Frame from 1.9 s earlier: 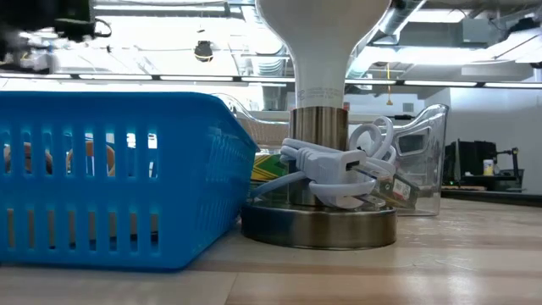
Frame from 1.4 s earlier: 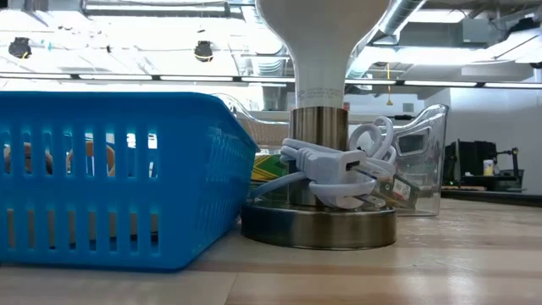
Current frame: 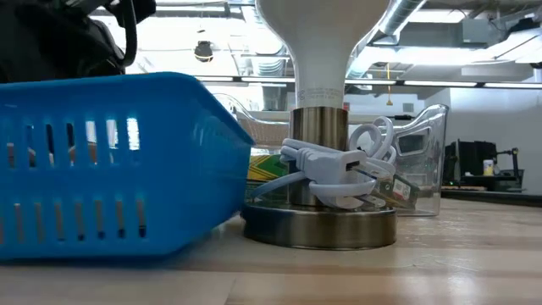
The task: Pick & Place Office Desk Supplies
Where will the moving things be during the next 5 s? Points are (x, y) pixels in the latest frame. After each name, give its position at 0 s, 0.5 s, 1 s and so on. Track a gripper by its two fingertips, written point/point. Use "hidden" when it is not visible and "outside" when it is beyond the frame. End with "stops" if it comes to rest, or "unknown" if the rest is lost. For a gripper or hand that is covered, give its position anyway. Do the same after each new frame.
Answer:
blue plastic basket: (113, 165) (138, 130) (163, 95) (189, 59) (220, 74) (245, 86) (257, 96) (265, 104) (268, 107) (269, 108) (275, 112)
robot's left gripper: (27, 173)/(60, 155) (2, 161)/(4, 161) (43, 56)/(43, 56) (165, 68)/(165, 68) (215, 79)/(215, 79) (224, 85)/(224, 85) (234, 98)/(234, 98) (243, 106)/(243, 106) (246, 108)/(246, 108) (249, 107)/(250, 107) (251, 107)/(260, 101)

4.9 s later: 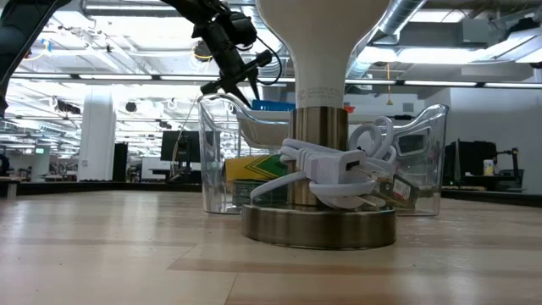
robot's left gripper: (252, 106)/(259, 102) (241, 89)/(252, 81) (208, 37)/(217, 28) (209, 2)/outside outside outside outside outside outside (184, 2)/outside (158, 56)/(171, 37)
robot's right gripper: outside outside (367, 5)/(369, 6) (362, 66)/(362, 66) (361, 98)/(361, 98) (358, 110)/(358, 110) (352, 109)/(352, 109) (360, 118)/(360, 118) (353, 121)/(353, 121) (360, 74)/(360, 74) (402, 7)/(410, 15)

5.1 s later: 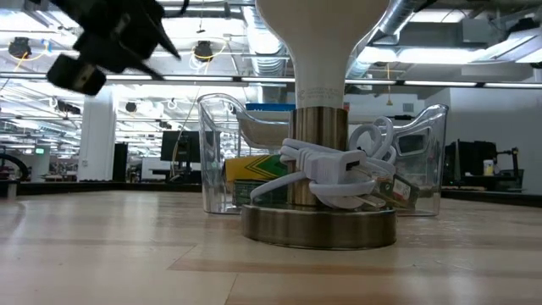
clear plastic bin with pencil boxes: (322, 159) (327, 159) (332, 159) (335, 159) (298, 158) (246, 158) (216, 157) (186, 157) (150, 156) (129, 156) (125, 156)
robot's left gripper: (164, 72)/(177, 54) (210, 115)/(223, 100) (214, 135)/(226, 122) (211, 136)/(223, 123) (190, 131)/(198, 123) (124, 109)/(130, 105) (139, 122)/(152, 112) (109, 142)/(125, 134) (52, 136)/(67, 132) (42, 121)/(56, 115) outside
robot's right gripper: (404, 1)/(412, 10) outside/(411, 2) outside outside outside outside outside outside outside outside outside

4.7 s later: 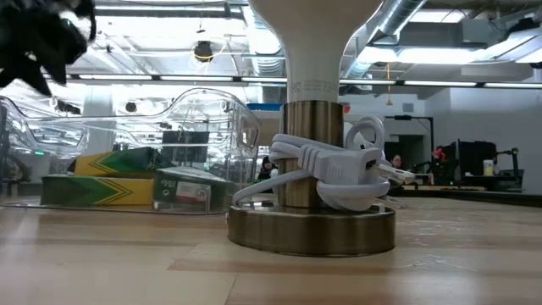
robot's left gripper: (49, 99)/(62, 90) outside (91, 51)/(60, 29) (100, 51)/(57, 25) (72, 49)/(26, 26) (41, 48)/outside (41, 29)/outside stops
robot's right gripper: outside outside outside outside outside outside (124, 11)/(141, 39) (115, 67)/(139, 93) (124, 124)/(148, 143) (116, 153)/(139, 165) (112, 151)/(123, 156)

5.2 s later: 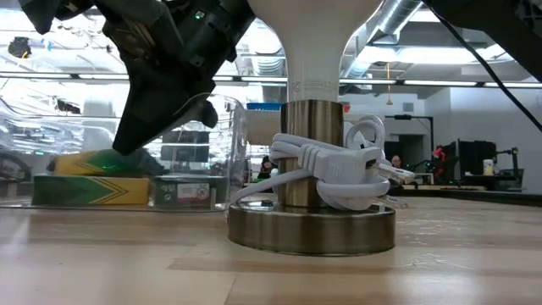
clear plastic bin with pencil boxes: (115, 156) (116, 141) (116, 120) (114, 81) (145, 56) (205, 35) (265, 26) (319, 20) (318, 24) (337, 31) (336, 38)
robot's left gripper: (41, 32)/outside (35, 40)/outside (29, 47)/outside (24, 56)/outside (21, 59)/outside (24, 59)/outside (42, 56)/(12, 39) (47, 56)/(19, 39) (50, 56)/(29, 39) (50, 61)/(33, 46) (53, 63)/(40, 47)
robot's right gripper: (123, 154)/(124, 155) (108, 123)/(109, 123) (118, 93)/(118, 93) (116, 39)/(116, 39) (146, 4)/(146, 4) outside outside outside outside outside (385, 4)/(385, 4)

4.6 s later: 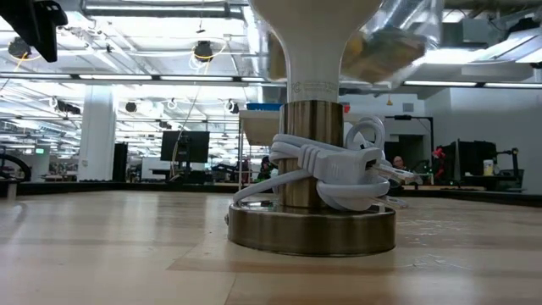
clear plastic bin with pencil boxes: (343, 32) (334, 40) (325, 48) (319, 54) (317, 58) (319, 72) (318, 73) stops
robot's right gripper: outside (376, 13)/(376, 13) (349, 25)/(349, 25) (341, 35)/(341, 35) (336, 41)/(336, 41) (338, 60)/(338, 60) (334, 60)/(334, 60) (336, 72)/(336, 72) (334, 73)/(334, 73) (329, 59)/(327, 61) (318, 33)/(317, 36)

